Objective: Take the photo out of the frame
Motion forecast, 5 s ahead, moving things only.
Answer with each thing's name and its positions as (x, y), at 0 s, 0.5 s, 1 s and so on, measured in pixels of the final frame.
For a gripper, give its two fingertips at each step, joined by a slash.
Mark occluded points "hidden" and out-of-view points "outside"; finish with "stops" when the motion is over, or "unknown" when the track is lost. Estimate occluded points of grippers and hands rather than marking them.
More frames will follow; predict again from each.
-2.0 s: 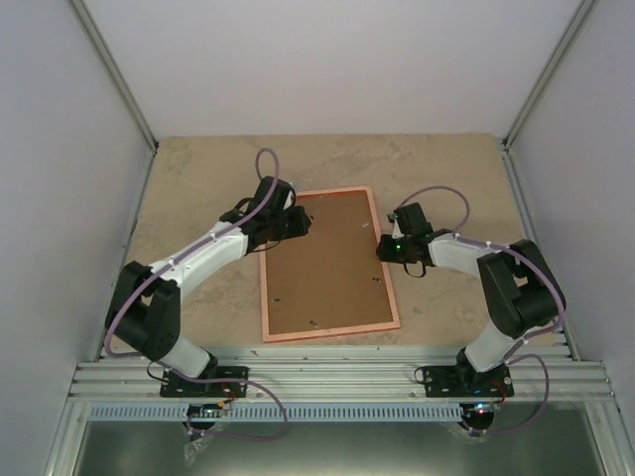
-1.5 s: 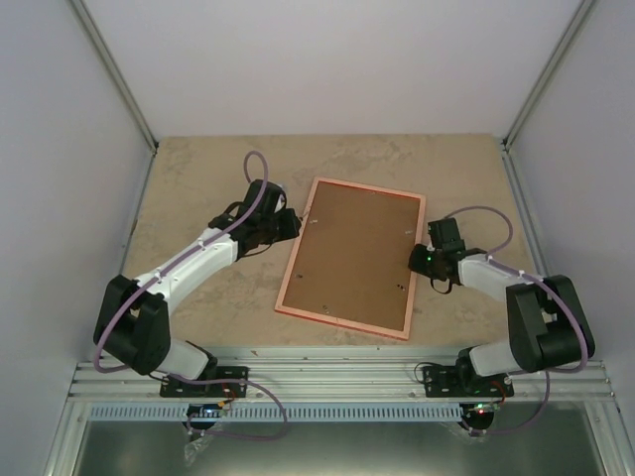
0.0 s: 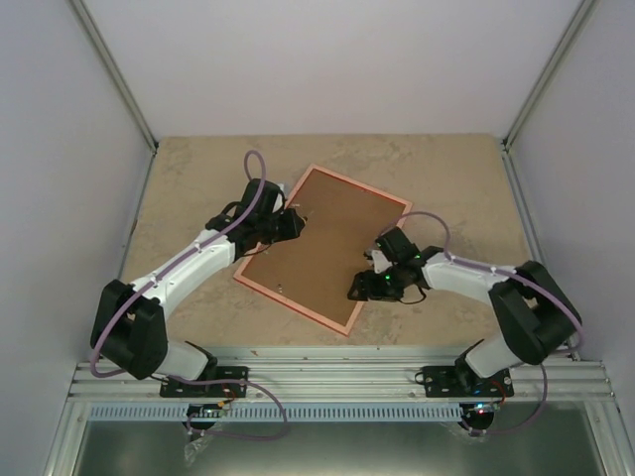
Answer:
red picture frame: (326, 243) (311, 232) (310, 231) (310, 231) (304, 234) (288, 240) (277, 242) (277, 243) (277, 244) (279, 249) (281, 255)
yellow screwdriver: (298, 222) (288, 222) (288, 223) (288, 225) (289, 225) (292, 227) (298, 229) (304, 231) (310, 234) (318, 235) (326, 235)
robot's left gripper: (298, 224)/(302, 224) (289, 225)/(292, 224) (288, 224)/(292, 223) (287, 228)/(291, 227) (288, 229)/(291, 228) (294, 231)/(297, 230) (301, 232)/(304, 232) (306, 235)/(309, 234) (311, 239)/(315, 238) (320, 237)/(323, 236) (331, 238)/(334, 237)
robot's right gripper: (349, 296)/(370, 297) (320, 287)/(340, 283) (359, 224)/(380, 223) (372, 192)/(391, 193) (372, 202)/(386, 202) (365, 235)/(377, 235) (357, 263)/(369, 261) (353, 242)/(365, 240) (353, 242)/(358, 242) (360, 253)/(365, 252) (363, 258)/(368, 257)

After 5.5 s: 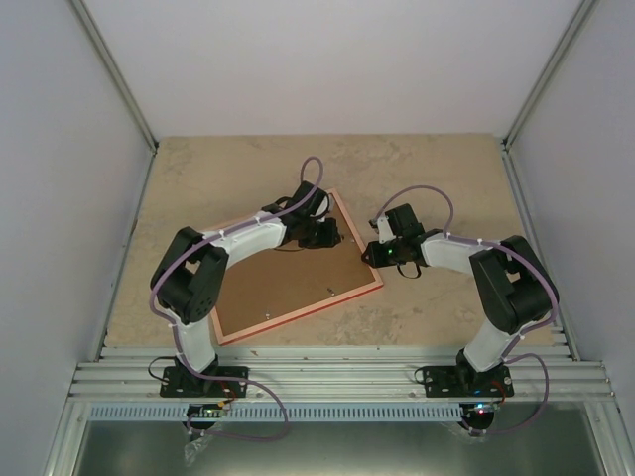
robot's left gripper: (335, 240)/(339, 240) (337, 242)/(340, 242) (339, 245)/(342, 245) (340, 244)/(343, 245) (341, 247)/(345, 248) (339, 254)/(342, 255) (337, 249)/(340, 250) stops

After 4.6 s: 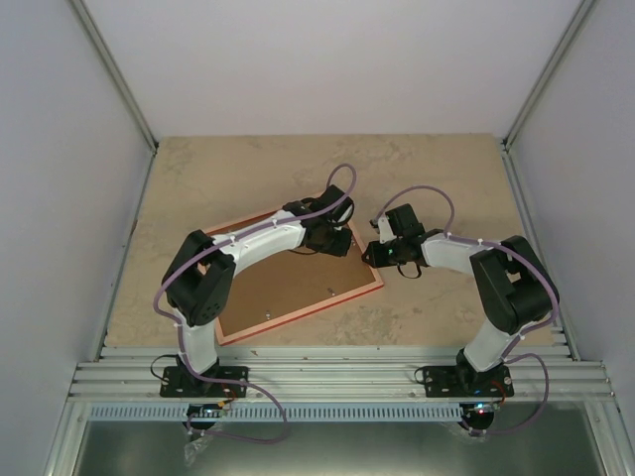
red picture frame: (284, 261) (284, 261) (284, 261) (292, 257) (314, 247) (320, 244) stops
yellow screwdriver: hidden hidden hidden hidden hidden (203, 227) (218, 235) (231, 239) (234, 234) hidden hidden
robot's left gripper: (339, 247)/(342, 248) (340, 246)/(344, 247) (342, 246)/(345, 247) (329, 247)/(333, 248) (257, 210)/(261, 209) (204, 228)/(205, 225) (209, 241)/(210, 232) (198, 254)/(207, 235) (237, 274)/(255, 260) (249, 276)/(262, 269) (253, 274)/(258, 272)
robot's right gripper: (364, 258)/(369, 257) (364, 258)/(370, 257) (365, 257)/(370, 257) (369, 255)/(374, 255) (396, 253)/(401, 254) (399, 255)/(405, 256) (399, 255)/(404, 256) (400, 256)/(406, 257) (406, 252)/(413, 253) (400, 241)/(423, 244) (353, 272)/(379, 256)

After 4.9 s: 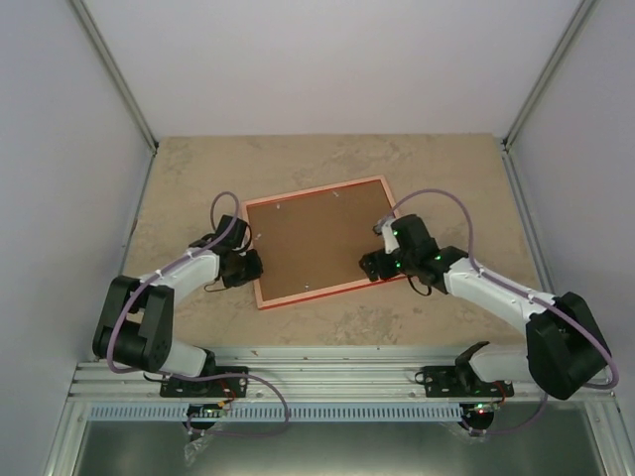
red picture frame: (323, 240) (326, 236) (329, 234) (335, 230) (331, 216) (327, 198) (332, 195) (328, 211) (317, 239) (306, 247) (301, 250)
white mat border: hidden hidden hidden hidden hidden hidden (331, 196) (326, 211) (317, 239) (306, 247) (301, 250)
landscape photo: hidden hidden hidden hidden hidden hidden (333, 197) (328, 212) (318, 240) (307, 248) (302, 252)
robot's left gripper: (254, 275)/(258, 273) (252, 267)/(257, 265) (252, 258)/(257, 257) (254, 252)/(258, 250) (226, 216)/(239, 206) (207, 193)/(228, 176) (209, 196)/(232, 179) (217, 210)/(241, 194) (220, 229)/(245, 213) (217, 243)/(245, 227) (217, 258)/(246, 241)
robot's right gripper: (360, 264)/(387, 252) (331, 308)/(349, 275) (324, 293)/(335, 264) (327, 270)/(330, 262) (330, 249)/(333, 242) (324, 212)/(330, 205) (341, 176)/(349, 173) (374, 196)/(378, 199) (363, 220)/(366, 224) (347, 221)/(350, 225) (344, 235)/(351, 241)

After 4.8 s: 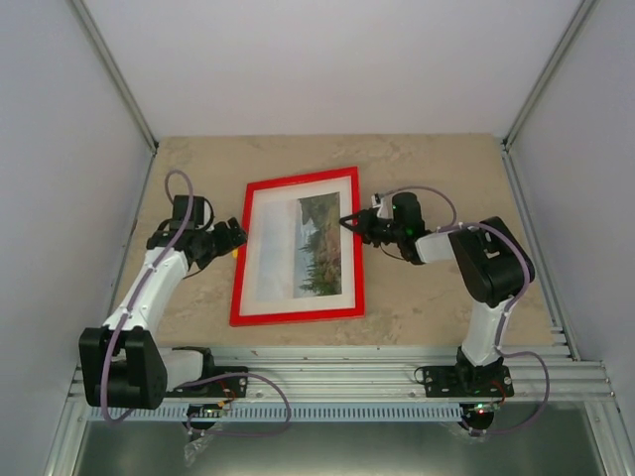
red picture frame: (300, 246) (303, 256) (303, 256) (302, 255) (300, 253) (312, 244) (334, 230) (369, 217) (424, 219) (432, 221) (439, 223)
landscape photo: (301, 248) (304, 258) stops
robot's left gripper: (217, 251)/(245, 234) (218, 262)/(247, 245) (225, 271)/(256, 257) (229, 273)/(255, 265) (236, 271)/(244, 269) (234, 269)/(242, 267) (244, 256)/(251, 254) (306, 239)/(312, 237) (364, 232)/(370, 231) (375, 236)/(381, 235) (377, 243)/(393, 239)
robot's right gripper: (341, 222)/(344, 226) (348, 235)/(362, 243) (351, 247)/(372, 248) (352, 258)/(366, 257) (351, 250)/(361, 250) (352, 243)/(361, 242) (364, 230)/(373, 230) (428, 210)/(437, 209) (483, 219)/(492, 218) (486, 219)/(494, 218) (482, 219)/(500, 218)

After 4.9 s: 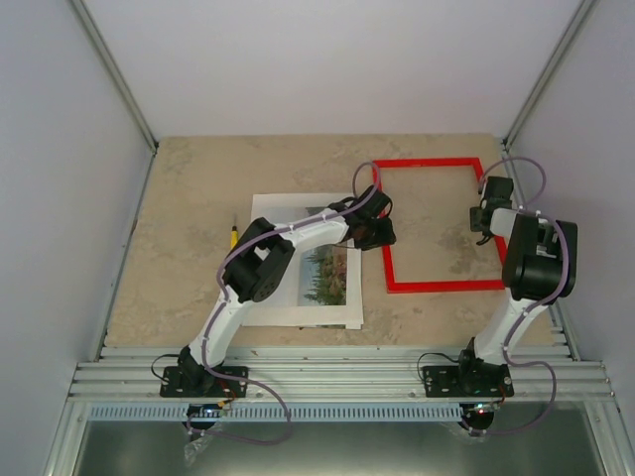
yellow screwdriver: (234, 239) (234, 239) hidden (234, 239) (234, 239) (234, 239) (234, 239) (224, 237) (213, 236) stops
white mat border: (303, 258) (303, 258) (303, 258) (303, 258) (303, 258) (302, 258) (300, 256) (289, 246) (284, 241) stops
robot's left gripper: (379, 242)/(393, 239) (356, 224)/(382, 216) (274, 236)/(305, 223) (266, 262)/(300, 256) (272, 270)/(306, 267) (273, 269)/(307, 266) (274, 271)/(307, 267) (271, 272)/(304, 267) (266, 272)/(299, 266) (254, 282)/(286, 271) (236, 302)/(267, 283)
robot's right gripper: (482, 219)/(499, 218) (454, 192)/(476, 195) (368, 236)/(390, 236) (337, 293)/(360, 292) (346, 314)/(371, 316) (339, 314)/(361, 316) (334, 307)/(356, 310) (313, 296)/(334, 297) (315, 289)/(344, 289) (334, 318)/(366, 319) (328, 317)/(359, 315)

